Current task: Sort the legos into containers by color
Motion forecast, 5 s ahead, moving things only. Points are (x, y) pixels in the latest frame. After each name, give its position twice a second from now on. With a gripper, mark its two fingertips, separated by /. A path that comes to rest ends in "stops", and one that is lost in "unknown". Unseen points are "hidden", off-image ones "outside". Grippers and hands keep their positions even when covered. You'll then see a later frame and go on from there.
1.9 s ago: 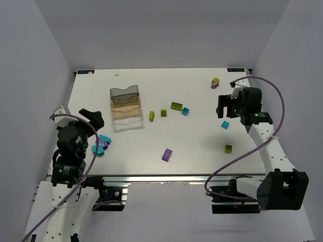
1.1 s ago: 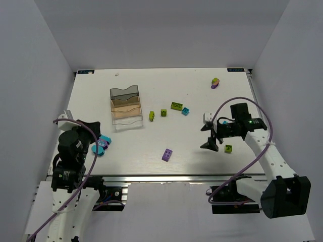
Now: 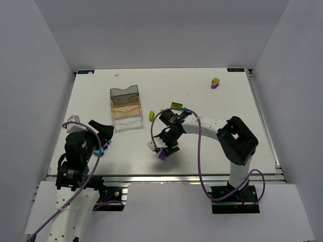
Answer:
purple rectangular brick: (164, 154) (164, 154) (160, 152) (139, 123) (133, 113) (133, 120) stops
robot's left gripper: (101, 135)/(112, 126) (102, 134)/(113, 126) (101, 135)/(112, 126) (100, 137)/(111, 128) (100, 138)/(111, 129) (100, 139)/(111, 130) (99, 145)/(104, 137) (95, 151)/(99, 135) (101, 151)/(99, 136) (101, 152)/(96, 139) (103, 153)/(98, 140)
robot's right gripper: (167, 155)/(159, 146) (168, 157)/(162, 150) (163, 153)/(160, 149) (139, 123)/(139, 117) (135, 116)/(136, 110) (133, 118)/(135, 106) (139, 112)/(142, 100) (150, 121)/(154, 108) (162, 117)/(167, 104) (166, 116)/(171, 104) (168, 116)/(173, 104)

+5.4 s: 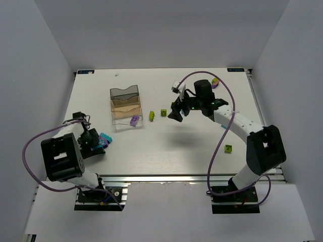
teal rectangular brick: (106, 138) (112, 141) (123, 140) (126, 138) (127, 138) (127, 137) (135, 134) (140, 121) (143, 102) (135, 98) (133, 103)
purple rounded printed brick: (102, 143) (106, 144) (116, 141) (119, 139) (120, 139) (120, 138) (129, 136) (131, 140) (130, 149) stops
teal oval brick: (97, 148) (101, 147) (110, 142) (113, 140) (114, 140) (115, 139) (125, 135) (127, 141) (124, 154) stops
robot's left gripper: (103, 152)/(99, 140) (103, 152)/(102, 138) (108, 152)/(113, 137) (117, 147)/(122, 133) (118, 146)/(123, 131) (119, 145)/(124, 131) (118, 144)/(123, 130) (117, 129)/(123, 117) (117, 136)/(123, 124) (111, 150)/(119, 138) (110, 157)/(118, 145)
robot's right gripper: (168, 116)/(174, 104) (167, 118)/(171, 106) (151, 132)/(155, 128) (126, 138)/(132, 136) (124, 138)/(132, 136) (123, 138)/(128, 136) (125, 137)/(127, 136) (136, 134)/(138, 132) (143, 124)/(145, 122) (138, 98)/(141, 95) (128, 100)/(132, 95)

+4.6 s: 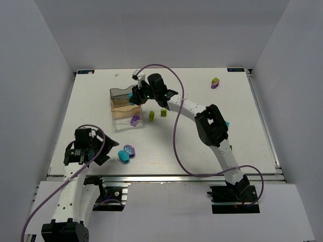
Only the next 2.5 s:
teal rectangular brick: (132, 98) (133, 105) (134, 109) stops
robot's left gripper: (109, 156)/(118, 144) (109, 158)/(119, 147) (119, 150)/(135, 147) (118, 149)/(134, 154) (124, 148)/(139, 154) (126, 147)/(140, 154)
robot's right gripper: (130, 100)/(133, 97) (127, 104)/(133, 93) (151, 106)/(153, 93) (164, 110)/(167, 99) (165, 112)/(169, 101) (169, 111)/(173, 100)

